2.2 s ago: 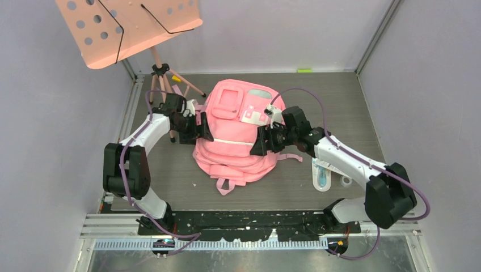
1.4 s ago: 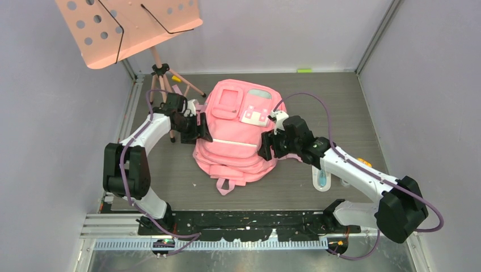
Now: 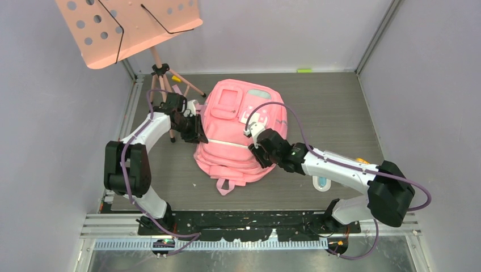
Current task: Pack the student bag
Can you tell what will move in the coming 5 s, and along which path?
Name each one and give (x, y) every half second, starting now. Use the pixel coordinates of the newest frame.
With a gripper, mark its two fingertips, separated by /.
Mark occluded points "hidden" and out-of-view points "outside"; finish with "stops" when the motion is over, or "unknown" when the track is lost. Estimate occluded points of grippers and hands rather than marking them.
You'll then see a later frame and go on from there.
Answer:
pink backpack: (241, 132) (241, 132) (242, 134) (246, 136) (245, 136) (245, 136) (244, 135) (244, 135) (244, 135) (246, 135) (251, 135)
robot's left gripper: (203, 143)/(208, 142) (204, 143)/(208, 142) (206, 145)/(210, 144) (213, 152)/(217, 151) (212, 152)/(216, 150) (210, 149)/(214, 148) (210, 149)/(214, 147) (210, 149)/(214, 147) (209, 149)/(213, 147) (211, 149)/(215, 147) (224, 155)/(228, 153)
robot's right gripper: (257, 159)/(262, 154) (259, 160)/(259, 160) (251, 172)/(251, 172) (246, 171)/(246, 171) (263, 154)/(271, 151) (268, 159)/(277, 155) (265, 158)/(273, 154) (267, 157)/(267, 157) (261, 166)/(261, 166) (252, 169)/(252, 169) (247, 168)/(247, 168)

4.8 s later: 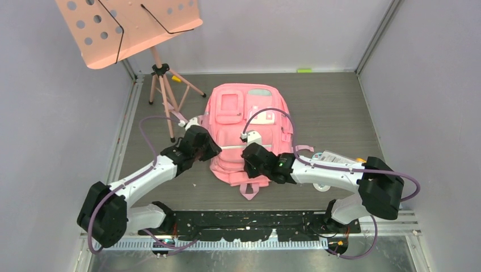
robot's left gripper: (217, 151)/(221, 149) (226, 155)/(234, 153) (211, 141)/(220, 137) (220, 140)/(224, 139) (223, 141)/(224, 140) (219, 141)/(220, 141) (212, 146)/(216, 144) (216, 153)/(228, 156) (226, 176)/(237, 179) (225, 173)/(236, 174) (228, 175)/(240, 175)
robot's right gripper: (246, 168)/(246, 168) (252, 166)/(252, 166) (258, 163)/(258, 163) (258, 164)/(259, 164) (256, 168)/(256, 168) (237, 170)/(237, 170) (232, 174)/(234, 173) (245, 149)/(260, 146) (274, 139)/(293, 140) (272, 144)/(290, 145) (266, 147)/(284, 149)

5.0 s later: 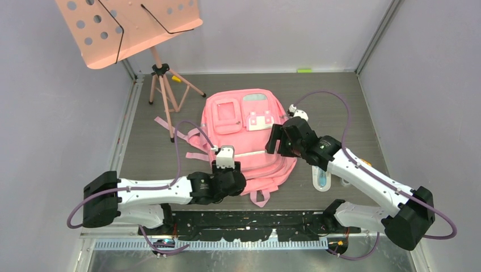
robot's left gripper: (228, 175)/(240, 176) (231, 174)/(236, 174) (228, 173)/(230, 173) (217, 165)/(218, 165) (212, 154)/(214, 155) (206, 142)/(219, 147) (215, 131)/(234, 144) (227, 134)/(242, 152) (234, 139)/(247, 158) (236, 143)/(247, 163) (242, 148)/(244, 152)
robot's right gripper: (267, 147)/(284, 149) (262, 154)/(278, 156) (269, 154)/(270, 154) (270, 152)/(272, 152) (269, 149)/(271, 149) (269, 145)/(273, 146) (272, 145)/(284, 147) (269, 151)/(277, 154) (271, 153)/(273, 154) (272, 147)/(274, 148) (272, 145)/(274, 146)

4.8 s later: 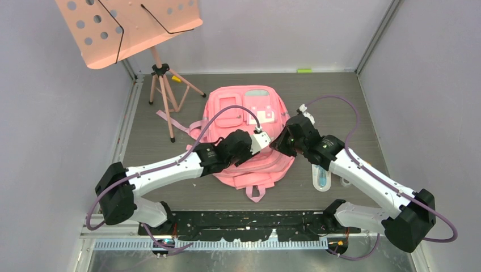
flat white printed packet: hidden (337, 163) (337, 163) (337, 163) (337, 163) (337, 163) (337, 163) (336, 160) (335, 146) (326, 126) (289, 127)
robot's left gripper: (240, 146)/(244, 153) (244, 145)/(244, 146) (242, 147)/(243, 147) (241, 146)/(242, 147) (241, 146)/(242, 146) (241, 146)/(242, 147) (241, 146)/(242, 146) (241, 146)/(242, 147) (241, 145)/(242, 146) (241, 139)/(242, 140) (243, 135)/(244, 136)
robot's right gripper: (272, 145)/(274, 146) (290, 131)/(307, 139) (335, 148)/(355, 164) (350, 160)/(367, 180) (346, 163)/(360, 184) (343, 164)/(355, 185) (343, 162)/(351, 177) (347, 162)/(349, 165) (353, 150)/(353, 151) (337, 123)/(337, 123) (295, 123)/(295, 124)

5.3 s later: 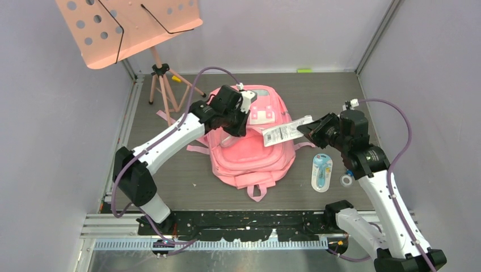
flat white printed packet: (287, 131) (280, 142) (266, 147) (260, 140) (258, 139) (256, 138) stops
robot's left gripper: (244, 133)/(244, 133) (252, 125)/(253, 125) (254, 128)/(255, 129) (255, 131)/(256, 131) (255, 131)/(256, 132) (256, 129)/(257, 129) (256, 130)/(256, 130) (253, 129)/(254, 129) (254, 129)/(255, 130) (253, 129)/(254, 129) (251, 126)/(252, 127)
robot's right gripper: (298, 128)/(299, 129) (291, 136)/(292, 136) (276, 143)/(277, 144) (269, 138)/(269, 138) (262, 133)/(263, 133) (259, 125)/(267, 131) (265, 132)/(280, 138) (300, 142)/(317, 150) (318, 170)/(334, 182) (313, 178)/(327, 188) (312, 176)/(324, 184)

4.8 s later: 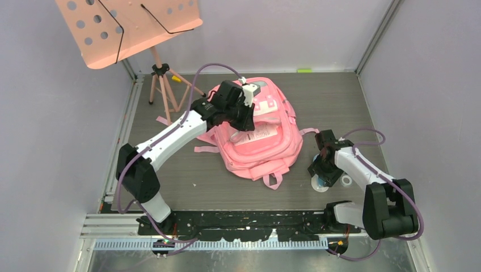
blue correction tape blister pack: (322, 173) (317, 167) (311, 159) (307, 153) (285, 159) (267, 154) (259, 142) (258, 139) (257, 139) (250, 139) (247, 138)
robot's right gripper: (313, 176)/(325, 185) (312, 176)/(319, 180) (309, 165)/(314, 169) (308, 159)/(314, 162) (284, 171)/(290, 173) (263, 160)/(270, 162) (257, 147)/(263, 150) (255, 141)/(267, 149) (261, 145)/(266, 148) (248, 146)/(252, 148) (242, 136)/(246, 138)

